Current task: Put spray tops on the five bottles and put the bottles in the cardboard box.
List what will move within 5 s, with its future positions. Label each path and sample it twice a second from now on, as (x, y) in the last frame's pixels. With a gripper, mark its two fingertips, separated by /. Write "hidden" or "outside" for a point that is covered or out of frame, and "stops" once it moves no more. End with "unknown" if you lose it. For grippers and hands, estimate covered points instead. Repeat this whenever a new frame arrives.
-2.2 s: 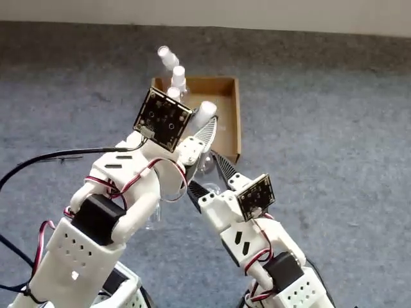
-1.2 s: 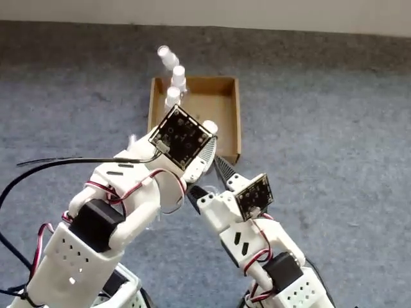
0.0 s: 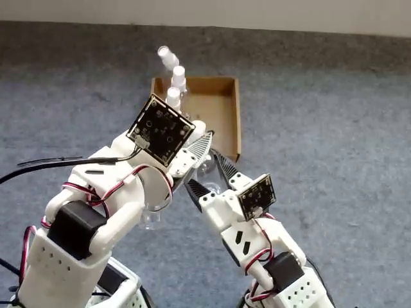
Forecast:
clear plastic bottle: (208, 175) (205, 176) (205, 176) (211, 175) (211, 175) (211, 175) (212, 175) (215, 173) (215, 173) (217, 172) (224, 154)
white spray top with tube: (200, 141) (198, 150) (200, 150) (204, 149) (204, 148) (205, 149) (207, 150) (207, 142) (209, 145) (212, 145) (217, 120)
left gripper: (194, 125)/(213, 132) (181, 104)/(206, 117) (194, 128)/(208, 135) (179, 98)/(202, 113) (179, 117)/(191, 124) (186, 123)/(197, 129) (192, 128)/(203, 133) (179, 117)/(190, 124) (198, 115)/(209, 122) (202, 119)/(213, 126) (182, 121)/(194, 127)
right gripper: (182, 173)/(211, 149) (180, 170)/(208, 152) (182, 172)/(208, 152) (189, 164)/(216, 148) (190, 164)/(217, 149) (190, 164)/(217, 149) (190, 164)/(218, 149) (194, 160)/(222, 146) (194, 161)/(222, 147) (195, 160)/(224, 147) (201, 138)/(234, 129)

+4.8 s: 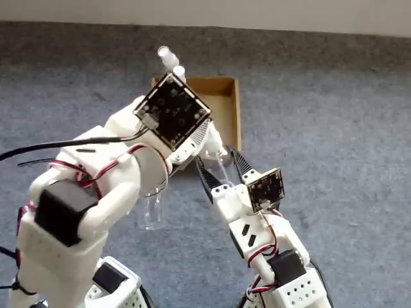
clear plastic bottle: (220, 171) (231, 128) (211, 112) (196, 118) (200, 111) (205, 91) (210, 71) (212, 77) (212, 89) stops
white spray top with tube: (213, 141) (224, 89) (197, 69) (182, 80) (191, 76) (200, 59) (208, 43) (211, 50) (212, 63) stops
left gripper: (198, 112)/(210, 119) (158, 133)/(169, 139) (156, 140)/(181, 159) (162, 138)/(197, 165) (135, 135)/(170, 155) (93, 135)/(130, 142) (52, 134)/(90, 130) (44, 133)/(82, 127) (44, 133)/(82, 127) (47, 132)/(86, 126) (48, 132)/(87, 126)
right gripper: (197, 157)/(227, 146) (206, 110)/(243, 104) (183, 95)/(222, 87) (167, 104)/(206, 91) (174, 96)/(210, 84) (184, 77)/(215, 69) (194, 58)/(221, 53) (198, 65)/(222, 60) (199, 77)/(223, 73) stops

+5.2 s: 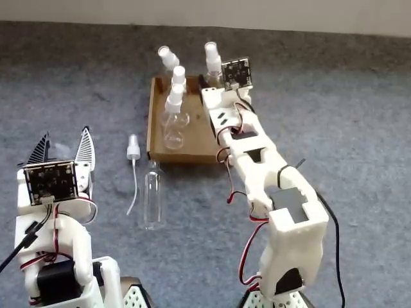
left gripper: (48, 132)/(87, 126) (48, 132)/(87, 126) (48, 132)/(87, 126) (48, 132)/(87, 126) (49, 132)/(87, 127) (46, 130)/(84, 125) (28, 124)/(61, 120) (0, 117)/(18, 112) (0, 117)/(8, 111) (6, 118)/(17, 113) (38, 126)/(62, 126)
right gripper: (201, 75)/(224, 73) (205, 74)/(229, 72) (200, 74)/(228, 71) (199, 77)/(227, 72) (201, 46)/(233, 43) (176, 53)/(211, 43) (145, 163)/(168, 145) (143, 195)/(166, 183) (142, 199)/(162, 189) (165, 195)/(183, 185) (257, 185)/(277, 182)

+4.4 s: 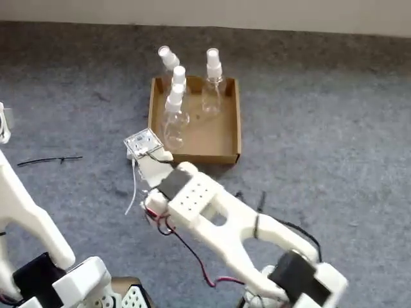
clear plastic bottle: hidden hidden (324, 174) (328, 170) (332, 165) (335, 161) (336, 160) (335, 159) (335, 159) (335, 159) hidden
left gripper: (0, 117)/(8, 111) (31, 125)/(53, 123) (58, 133)/(90, 135) (67, 146)/(99, 149) (77, 159)/(108, 162) (83, 164)/(114, 167) (85, 164)/(116, 168) (85, 164)/(116, 168) (85, 164)/(116, 168) (84, 160)/(115, 163) (90, 147)/(119, 148)
right gripper: (146, 197)/(164, 186) (238, 187)/(259, 183) (313, 178)/(335, 178) (315, 168)/(338, 170) (317, 158)/(340, 161) (319, 151)/(343, 156) (320, 148)/(344, 153) (319, 148)/(342, 152) (317, 148)/(341, 152) (319, 142)/(343, 147) (323, 127)/(349, 132)

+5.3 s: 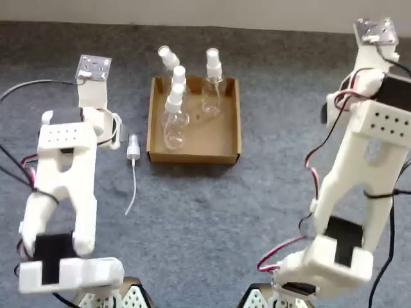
clear plastic bottle: hidden (318, 176) (300, 174) (266, 165) (228, 169) (221, 175) stops
white spray top with tube: (133, 160) (133, 160) (130, 161) (100, 152) (93, 127) (184, 90) (216, 87) (229, 94) (242, 100) (252, 105) (246, 100)
left gripper: (100, 135)/(127, 137) (113, 141)/(138, 143) (121, 144)/(141, 147) (97, 135)/(111, 137) (82, 94)/(104, 95) (183, 57)/(207, 63) (221, 56)/(242, 64) (235, 64)/(255, 73) (250, 71)/(269, 81) (264, 74)/(283, 86) (256, 69)/(275, 79)
right gripper: (324, 117)/(353, 122) (296, 150)/(328, 148) (279, 158)/(312, 152) (247, 155)/(280, 147) (206, 160)/(238, 148) (200, 167)/(230, 154) (200, 169)/(230, 156) stops

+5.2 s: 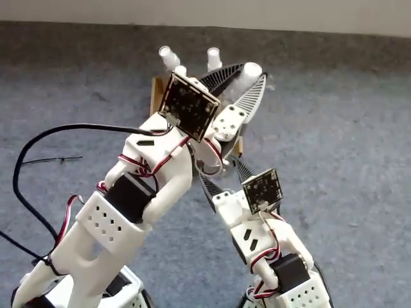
clear plastic bottle: (222, 177) (232, 174) (234, 174) (235, 174) (234, 174) (234, 174) (234, 174) (223, 164) (210, 151) (196, 139) (192, 134)
white spray top with tube: (239, 94) (232, 125) (231, 138) (229, 148) (230, 148) (230, 149) (230, 149) (218, 137) (203, 122) (188, 107) (184, 102)
left gripper: (247, 64)/(266, 73) (234, 105)/(249, 112) (229, 123)/(245, 132) (223, 133)/(242, 142) (214, 103)/(239, 116) (219, 112)/(240, 122) (225, 121)/(241, 128) (207, 129)/(228, 142) (183, 137)/(212, 158) (160, 145)/(195, 173) (147, 145)/(188, 170)
right gripper: (200, 171)/(231, 157) (211, 169)/(239, 153) (212, 170)/(241, 152) (212, 170)/(242, 152) (211, 167)/(241, 153) (211, 168)/(241, 153) (211, 169)/(240, 153) (200, 157)/(231, 142) (186, 143)/(219, 130) (172, 129)/(208, 117) (168, 124)/(205, 111)

